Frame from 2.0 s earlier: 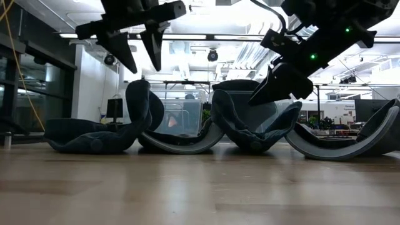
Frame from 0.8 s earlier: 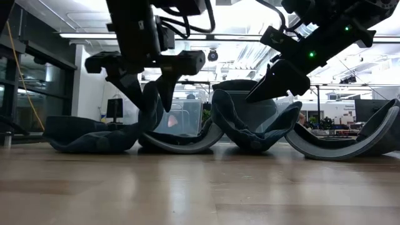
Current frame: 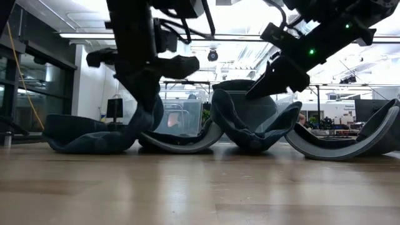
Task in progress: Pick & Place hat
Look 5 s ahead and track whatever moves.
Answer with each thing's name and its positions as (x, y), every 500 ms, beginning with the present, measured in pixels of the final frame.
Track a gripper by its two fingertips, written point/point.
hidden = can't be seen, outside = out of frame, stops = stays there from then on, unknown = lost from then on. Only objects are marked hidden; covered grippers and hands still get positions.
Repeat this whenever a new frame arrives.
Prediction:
dark blue baseball cap: (104, 128) (171, 72) (206, 27) (209, 27) (212, 27) (217, 29) (228, 34) (241, 32) (255, 27) (263, 22) (264, 18)
robot's left gripper: (147, 107)/(148, 107) (172, 27)/(173, 27) outside outside outside outside (217, 5)/(217, 5) (221, 13)/(221, 13) outside outside outside
robot's right gripper: (246, 96)/(248, 91) (251, 52)/(252, 52) (268, 5)/(266, 5) outside outside outside (261, 10)/(259, 13) (272, 24)/(279, 20) (273, 5)/(276, 3) outside outside

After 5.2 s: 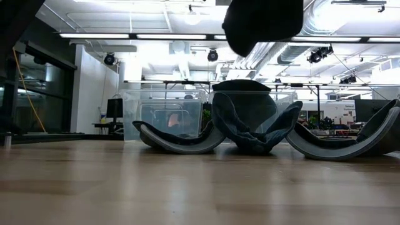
dark blue baseball cap: (262, 17) (272, 9) (274, 6) (264, 13) (254, 19) (258, 18) (260, 17) (261, 16) (264, 17) stops
robot's right gripper: outside outside outside outside outside outside outside outside outside (267, 3)/outside (272, 2)/outside

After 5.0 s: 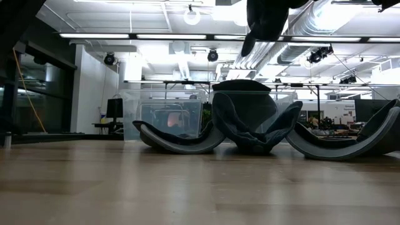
dark blue baseball cap: (266, 18) (265, 18) (266, 16) (266, 14) (283, 20) (300, 26) (294, 29) (274, 29) (265, 40) (257, 60) (251, 75)
robot's left gripper: outside outside outside outside outside outside outside (221, 2)/outside (220, 16)/(223, 10) (203, 41)/(207, 35) (197, 45)/(201, 37)
robot's right gripper: (272, 2)/outside (272, 5)/(284, 1) (275, 4)/(283, 1) (277, 3)/(278, 3) (277, 1)/(279, 0) outside outside outside (261, 7)/(262, 7) (251, 35)/(252, 34) (244, 58)/(244, 58)

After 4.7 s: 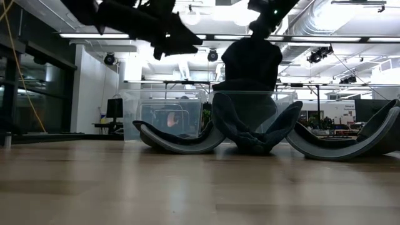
dark blue baseball cap: (252, 68) (251, 80) (250, 92) (250, 94) (251, 96) (251, 97) (251, 98) stops
robot's left gripper: (197, 48)/(201, 40) (198, 44)/(201, 36) (198, 43)/(202, 34) (199, 42)/(202, 33) (199, 42)/(202, 33) (199, 42)/(202, 32) (199, 45)/(201, 34) (197, 52)/(200, 41) (197, 87)/(202, 76) (203, 97)/(210, 86) (211, 108)/(223, 100)
robot's right gripper: (248, 44)/(248, 44) (240, 65)/(240, 65) (233, 71)/(234, 71) (230, 74)/(230, 74) (236, 78)/(236, 78) (236, 79)/(236, 79) (238, 75)/(239, 75) (251, 54)/(251, 56) (267, 66)/(263, 67) (279, 93)/(276, 88) (299, 71)/(297, 70)

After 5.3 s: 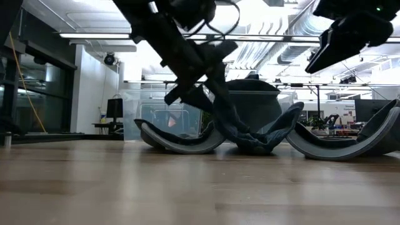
dark blue baseball cap: (256, 128) (255, 128) (253, 125) (248, 106) (241, 84) (236, 77) (231, 76) (224, 75) (215, 77) stops
robot's left gripper: (217, 113)/(229, 106) (212, 119)/(222, 114) (217, 116)/(217, 115) (225, 74)/(225, 74) (221, 48)/(221, 48) (217, 49)/(217, 49) (215, 41)/(215, 41) (211, 44)/(211, 44) (203, 48)/(203, 48) stops
robot's right gripper: (309, 72)/(306, 72) (307, 68)/(304, 68) (305, 66)/(303, 66) (294, 40)/(287, 41) (271, 17)/(266, 16) (267, 4)/(259, 6) (243, 33)/(237, 33) (236, 34)/(228, 37) (230, 37)/(220, 41) (225, 45)/(216, 49) (228, 44)/(217, 50)

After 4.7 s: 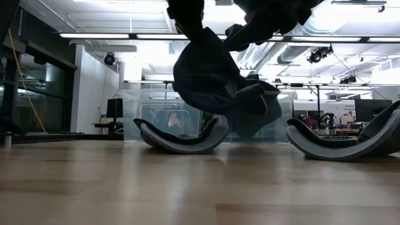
dark blue baseball cap: (214, 76) (217, 77) (222, 75) (227, 74) (231, 78) (237, 84) (248, 78) (267, 55) (264, 35) (262, 25) (261, 22)
robot's left gripper: (203, 49)/(203, 49) (204, 50)/(204, 50) (210, 47)/(210, 47) (211, 47)/(211, 47) (211, 47)/(211, 47) (206, 47)/(207, 47) (180, 28)/(183, 28) (193, 33)/(197, 32) (211, 14)/(217, 13) (217, 3)/(222, 2) (222, 0)/outside
robot's right gripper: (229, 42)/(218, 48) (230, 42)/(217, 50) (230, 35)/(216, 45) (224, 50)/(216, 56) (222, 60)/(221, 60) (226, 69)/(225, 70) (237, 63)/(237, 63) (267, 41)/(267, 41) (270, 9)/(271, 9) (270, 7)/(270, 7) outside

